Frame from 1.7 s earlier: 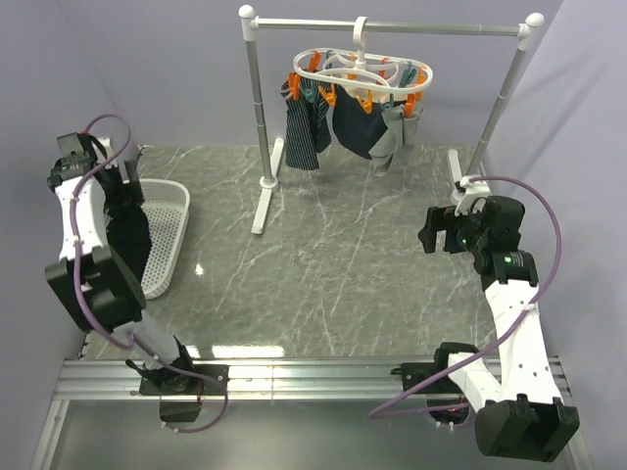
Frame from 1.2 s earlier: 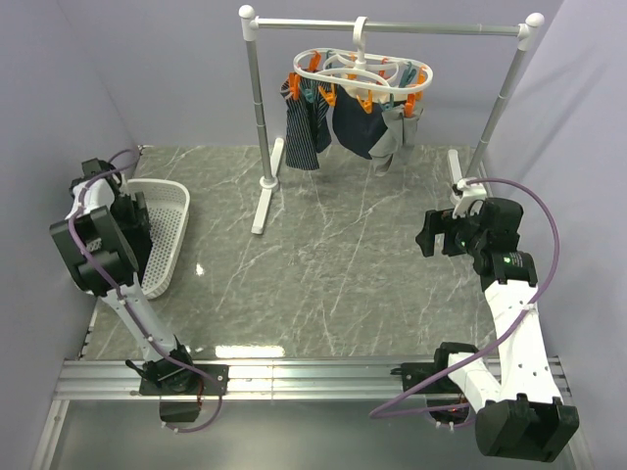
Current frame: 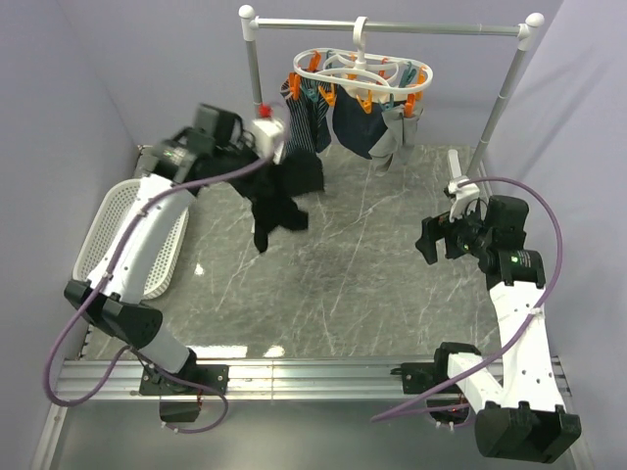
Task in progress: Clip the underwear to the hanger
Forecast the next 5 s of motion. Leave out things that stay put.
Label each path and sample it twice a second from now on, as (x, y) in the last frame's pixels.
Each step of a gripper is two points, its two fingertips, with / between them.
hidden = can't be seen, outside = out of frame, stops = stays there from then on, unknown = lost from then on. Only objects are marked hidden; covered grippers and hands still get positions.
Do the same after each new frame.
black underwear: (281, 201) (328, 278) (334, 277) (332, 268) (332, 268) (332, 268) (332, 270) (324, 259) (317, 248) (313, 245) (313, 245)
robot's left gripper: (275, 192)/(275, 192) (335, 292)/(335, 292) (330, 243)/(333, 258) (285, 273)/(284, 306) (292, 293)/(290, 319) (302, 294)/(299, 311) (306, 292)/(306, 292) (304, 221)/(304, 221) (290, 216)/(290, 216) (288, 208)/(288, 208) (285, 205)/(285, 205)
robot's right gripper: (417, 243)/(447, 229) (415, 264)/(442, 245) (409, 273)/(429, 254) (397, 276)/(403, 257) (376, 267)/(375, 249) (368, 254)/(366, 236) (371, 258)/(368, 241) (371, 254)/(369, 230) (365, 255)/(364, 234) (375, 254)/(372, 232) (373, 257)/(367, 242)

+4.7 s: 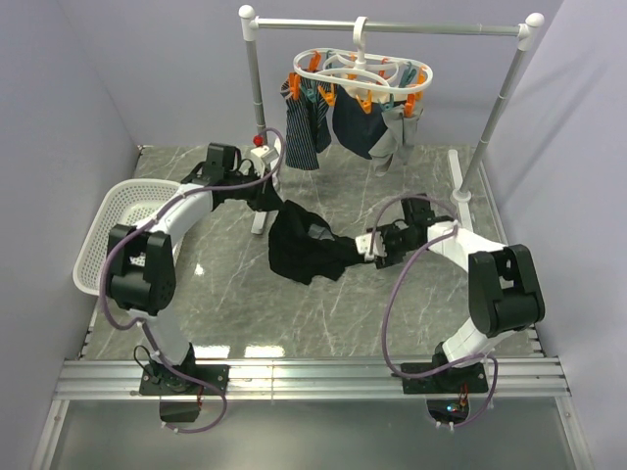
black underwear: (312, 245) (314, 245) (314, 245) (320, 239) (331, 225) (333, 253) (335, 245) (333, 256) (333, 262) (334, 264) (338, 273)
robot's left gripper: (286, 207)/(286, 207) (286, 205)/(286, 205) (285, 207)/(285, 207) (284, 206)/(284, 206) (269, 199)/(269, 199) (264, 220)/(264, 220) (273, 198)/(273, 198) (281, 280)/(273, 304) (290, 250)/(289, 257) (289, 272)/(288, 276) (318, 321)/(316, 324)
robot's right gripper: (376, 259)/(372, 240) (372, 260)/(365, 245) (368, 262)/(361, 244) (366, 265)/(364, 259) (384, 211)/(384, 211) (401, 237)/(401, 237) (401, 202)/(401, 202) (409, 272)/(410, 252) (390, 258)/(391, 255) (381, 260)/(382, 259) (354, 231)/(355, 230)

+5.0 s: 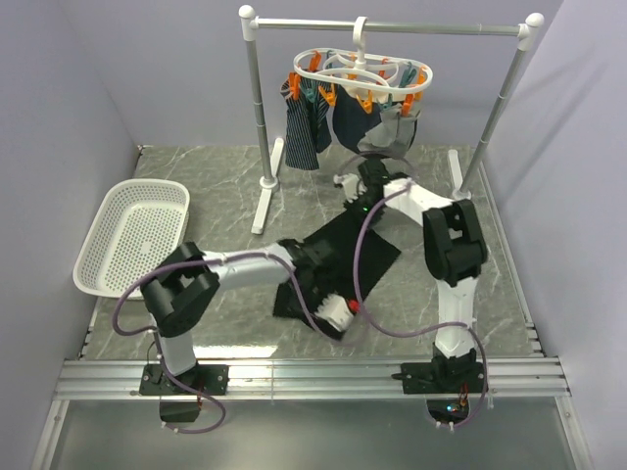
black underwear: (338, 272) (336, 278) (336, 281) (335, 281) (329, 286) (326, 291) (326, 294) (325, 294) (321, 295) (315, 302) (315, 301)
robot's left gripper: (313, 316)/(311, 319) (359, 317)/(352, 331) (364, 272)/(345, 298) (358, 260)/(343, 281) (338, 257)/(350, 278) (346, 267)/(370, 275) (347, 215)/(360, 228) (348, 243)/(356, 259) (343, 246)/(343, 246) (318, 252)/(318, 252) (320, 249)/(320, 249)
robot's right gripper: (359, 232)/(359, 232) (337, 212)/(343, 207) (399, 200)/(417, 194) (413, 239)/(431, 234) (413, 244)/(431, 239) (416, 256)/(431, 247) (369, 317)/(368, 298) (323, 330)/(319, 312) (347, 323)/(346, 319) (380, 295)/(380, 289) (319, 325)/(316, 310)

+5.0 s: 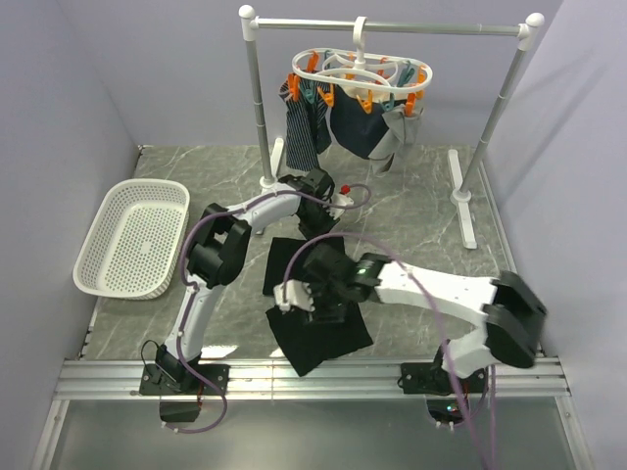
black underwear: (315, 302) (315, 299) (328, 288) (345, 285) stops
robot's left gripper: (320, 249)/(320, 249) (318, 247)/(318, 247) (303, 250)/(303, 250) (291, 270)/(292, 271) (277, 216)/(297, 233) (300, 156)/(319, 177) (371, 139)/(375, 144) (390, 121)/(393, 124) (389, 114)/(395, 118) (368, 131)/(377, 138) (361, 99)/(372, 109)
robot's right gripper: (320, 322)/(317, 307) (330, 324)/(327, 313) (358, 298)/(356, 292) (383, 269)/(381, 254) (366, 243)/(380, 211) (392, 167)/(422, 154) (404, 127)/(422, 123) (408, 122)/(424, 117) (407, 122)/(423, 117) (403, 124)/(419, 118) (396, 126)/(415, 120)

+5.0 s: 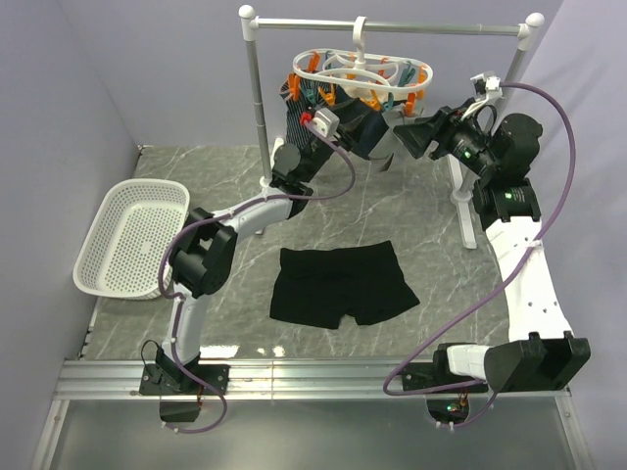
robot's left gripper: (360, 100)/(371, 109) (366, 104)/(377, 115) (371, 106)/(377, 111) (370, 107)/(373, 109) (369, 108)/(372, 110) (371, 110)/(374, 113) (371, 112)/(374, 115) (372, 114)/(375, 117) (366, 122)/(377, 137) (354, 184)/(360, 199) (348, 231)/(357, 244)
robot's right gripper: (396, 126)/(415, 120) (397, 120)/(417, 113) (397, 118)/(417, 111) (374, 112)/(394, 104) (368, 106)/(387, 105) (362, 101)/(380, 99) (361, 100)/(379, 100) (362, 94)/(372, 94) stops

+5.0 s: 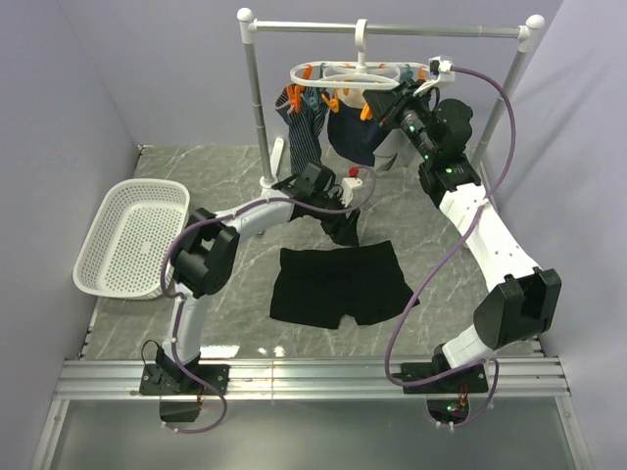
black underwear: (342, 285) (342, 285) (344, 287) (347, 292) (348, 293) (348, 295) (337, 297) (328, 304) (327, 305) (327, 296) (318, 279)
robot's left gripper: (349, 232)/(358, 245) (333, 238)/(340, 248) (347, 253)/(351, 260) (354, 252)/(360, 260) (361, 248)/(369, 266) (369, 257)/(372, 272) (362, 269)/(362, 269) (345, 252)/(350, 275) (351, 261)/(355, 284) (353, 272)/(353, 274) (329, 252)/(329, 252)

